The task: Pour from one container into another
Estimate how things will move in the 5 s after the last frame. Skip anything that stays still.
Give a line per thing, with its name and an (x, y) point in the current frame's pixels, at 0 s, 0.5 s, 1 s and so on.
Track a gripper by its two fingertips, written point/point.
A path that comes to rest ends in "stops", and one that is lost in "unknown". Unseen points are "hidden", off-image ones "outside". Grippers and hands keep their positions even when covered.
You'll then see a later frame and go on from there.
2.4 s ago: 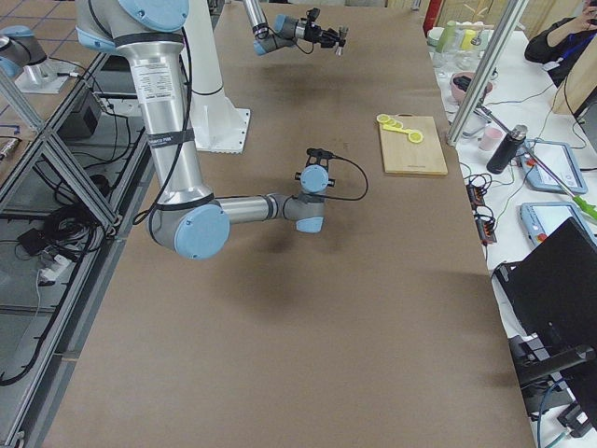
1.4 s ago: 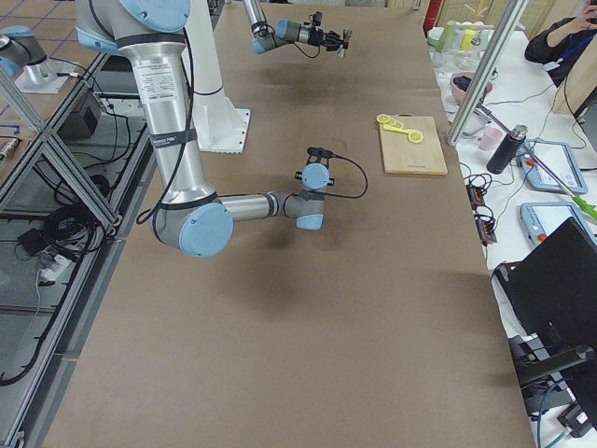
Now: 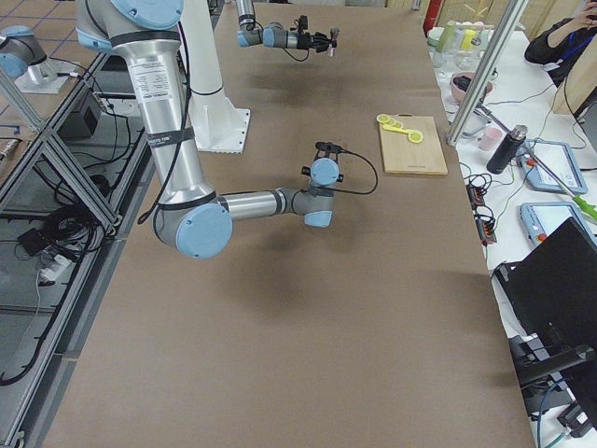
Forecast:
steel jigger: (333, 42) (332, 40) (331, 39) (330, 39) (327, 44) (323, 50) (320, 55) (318, 58) stops
robot's left gripper: (338, 45)/(339, 47) (336, 41)/(337, 43) (336, 40)/(337, 42) (335, 40)/(335, 42) (334, 43)/(334, 45) (328, 52)/(328, 55) (325, 57)/(326, 60) (324, 59)/(324, 62) (322, 61)/(323, 63) stops
robot's right gripper: (311, 173)/(334, 178) (308, 172)/(330, 176) (312, 170)/(334, 178) (352, 178)/(373, 193) (385, 191)/(401, 213) (395, 222)/(403, 247) (379, 251)/(378, 281) (355, 280)/(348, 310) (348, 288)/(340, 319) (349, 286)/(340, 316) (347, 280)/(338, 310)

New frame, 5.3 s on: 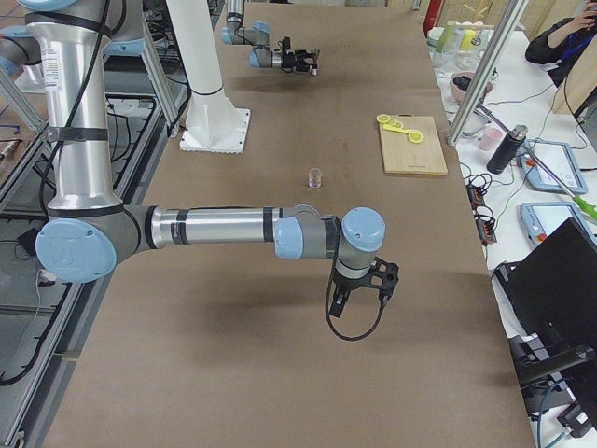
robot's left gripper: (318, 59)/(320, 68) (318, 50)/(319, 60) (318, 38)/(319, 47) (318, 39)/(319, 49) (318, 40)/(319, 53) (322, 46)/(318, 60) (342, 41)/(333, 54) (359, 40)/(349, 51) (367, 29)/(362, 39) (358, 14)/(359, 23) (338, 5)/(343, 13)

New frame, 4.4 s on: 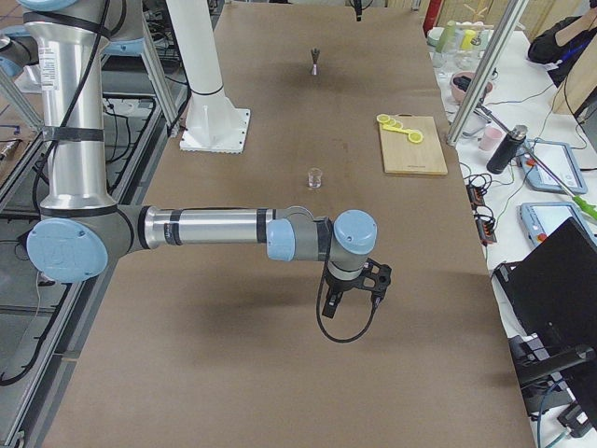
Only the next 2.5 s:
robot's left gripper: (359, 15)/(360, 25) (341, 5)/(346, 13) (328, 2)/(333, 8) outside/(326, 6) outside/(318, 3) outside/(316, 3)

